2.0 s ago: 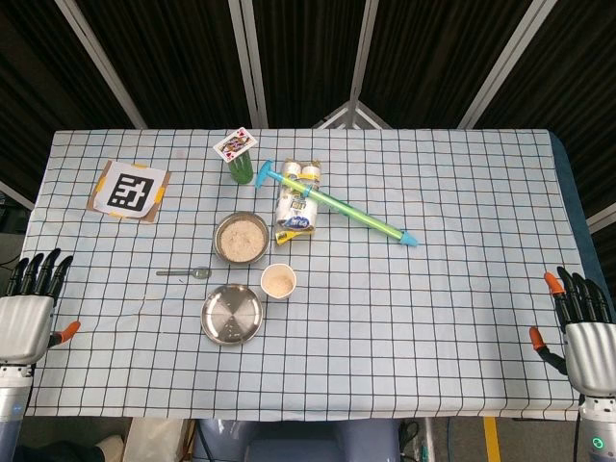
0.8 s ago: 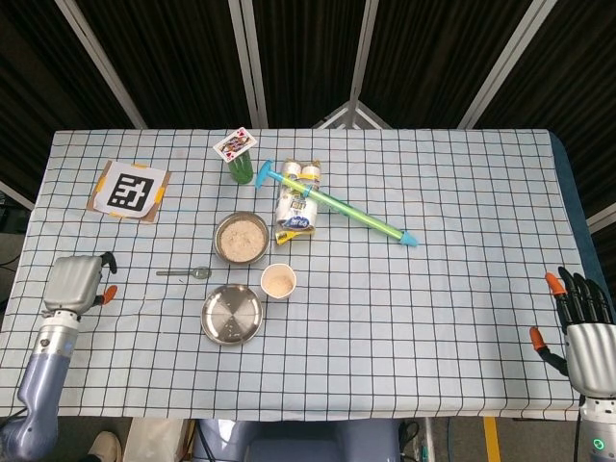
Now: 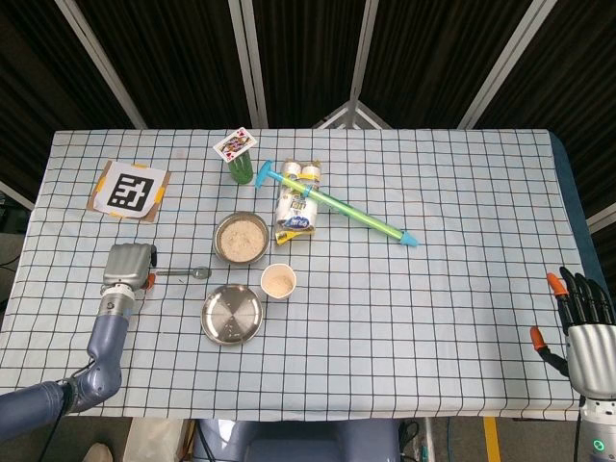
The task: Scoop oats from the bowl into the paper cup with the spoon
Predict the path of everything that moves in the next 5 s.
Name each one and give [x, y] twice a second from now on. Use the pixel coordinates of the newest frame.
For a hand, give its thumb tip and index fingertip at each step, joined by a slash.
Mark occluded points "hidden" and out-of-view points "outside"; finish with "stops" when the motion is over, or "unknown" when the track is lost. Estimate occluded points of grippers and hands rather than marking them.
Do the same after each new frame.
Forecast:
clear plastic spoon: [186, 273] [186, 273] [186, 273] [187, 274] [185, 270] [191, 254] [207, 234] [219, 224] [225, 223] [229, 223] [232, 226]
left robot hand: [153, 274]/[154, 267] [162, 275]/[161, 269] [166, 277]/[167, 270] [168, 277]/[168, 271] [167, 272]/[167, 266] [174, 255]/[175, 249] [193, 231]/[196, 226] [208, 219]/[211, 214] [217, 216]/[220, 211] [221, 215]/[226, 210] [224, 217]/[229, 212]

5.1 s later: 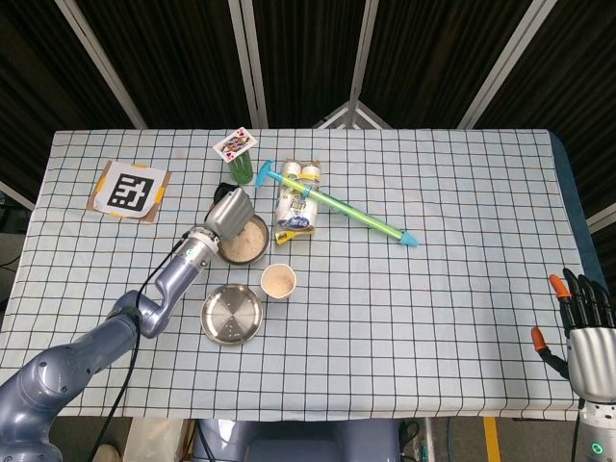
clear plastic spoon: [232, 226] [233, 233] [231, 239] [228, 241] [225, 238] [219, 237] [214, 236] [211, 237] [217, 238] [235, 244] [254, 256]
left robot hand: [224, 218]/[229, 213] [223, 225]/[228, 220] [219, 233]/[224, 228] [214, 236]/[218, 230] [210, 234]/[214, 228] [203, 234]/[206, 228] [195, 234]/[198, 228] [192, 235]/[195, 228] [196, 237]/[199, 229] [214, 241]/[217, 233] [234, 250]/[238, 243]

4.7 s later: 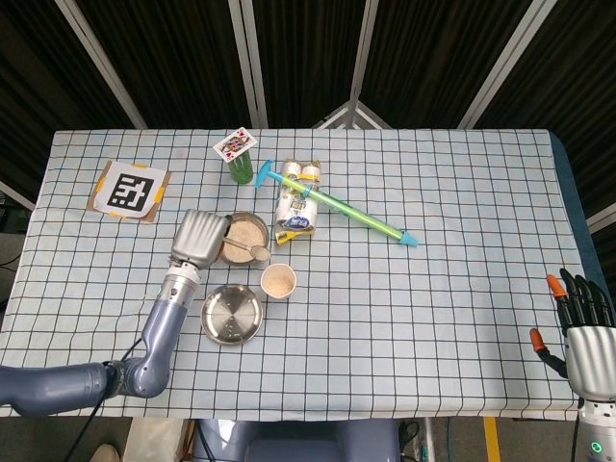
clear plastic spoon: [244, 247] [261, 262] [261, 261] [261, 261] [265, 264] [272, 268] [275, 269] [271, 268] [249, 266] [210, 295] [216, 309]
left robot hand: [222, 243]/[226, 235] [242, 255]/[246, 248] [245, 255]/[250, 249] [248, 255]/[254, 249] [254, 257]/[261, 251] [265, 260]/[273, 255] [270, 262]/[278, 257] [263, 261]/[272, 255] [233, 258]/[239, 252] [189, 290]/[192, 283] [193, 305]/[196, 297]

